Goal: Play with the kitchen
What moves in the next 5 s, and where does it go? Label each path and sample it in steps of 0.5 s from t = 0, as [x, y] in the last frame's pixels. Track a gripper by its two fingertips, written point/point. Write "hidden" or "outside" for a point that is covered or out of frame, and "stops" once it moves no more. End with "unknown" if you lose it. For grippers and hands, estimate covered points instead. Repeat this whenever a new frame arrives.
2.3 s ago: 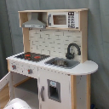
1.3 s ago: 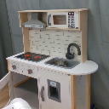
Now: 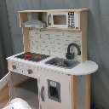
white oven door with window: [3, 97] [8, 97] [12, 97] [17, 96] [22, 95] [24, 94] stops
gripper: outside [2, 86]/[4, 96] [11, 85]/[13, 95] [17, 84]/[18, 94] [24, 82]/[25, 92] [28, 79]/[29, 89] [25, 76]/[26, 85] [20, 74]/[21, 84] [17, 69]/[19, 79] [15, 67]/[19, 76] [14, 67]/[18, 75]

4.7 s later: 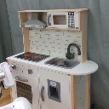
gripper: [15, 66]/[19, 75] [13, 67]/[18, 74] [11, 66]/[16, 72] [10, 64]/[16, 70] [10, 63]/[16, 67] [11, 63]/[17, 67] [11, 66]/[18, 68] [8, 70]/[15, 71] [9, 68]/[16, 70] [10, 66]/[17, 68] [12, 66]/[18, 67]

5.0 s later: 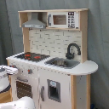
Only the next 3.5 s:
gripper: [12, 66]/[18, 67] [15, 66]/[15, 66] [15, 66]/[15, 66] [15, 66]/[15, 66] [15, 66]/[15, 66] [15, 66]/[15, 66] [15, 66]/[15, 66] [14, 65]/[15, 68]

